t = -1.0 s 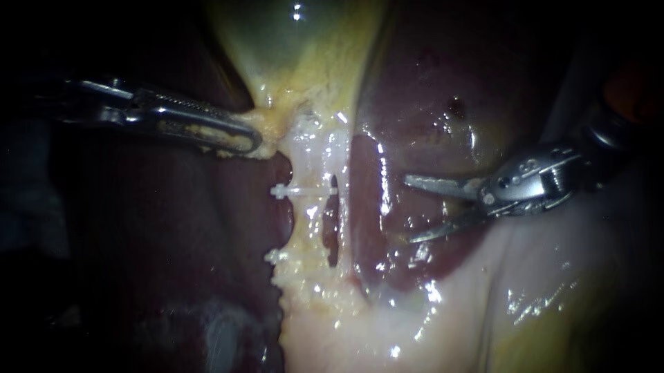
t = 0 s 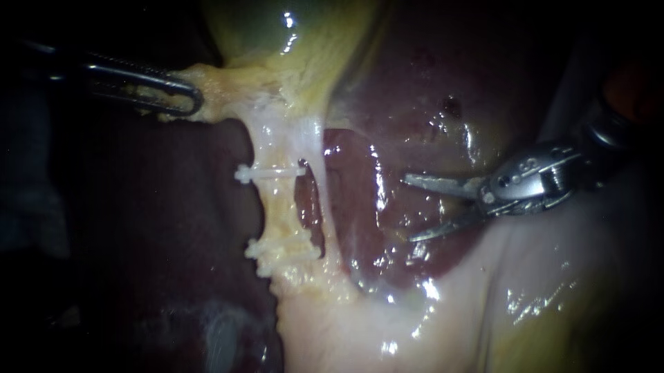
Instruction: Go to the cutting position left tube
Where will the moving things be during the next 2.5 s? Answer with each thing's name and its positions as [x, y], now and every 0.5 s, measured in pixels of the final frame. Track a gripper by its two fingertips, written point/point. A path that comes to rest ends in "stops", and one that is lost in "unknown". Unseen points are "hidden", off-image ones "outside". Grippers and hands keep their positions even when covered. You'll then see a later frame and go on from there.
right gripper: [404, 178]/[409, 240] [353, 186]/[351, 245] [310, 193]/[303, 249] [300, 202]/[294, 251] [294, 208]/[286, 251] [279, 213]/[257, 246]

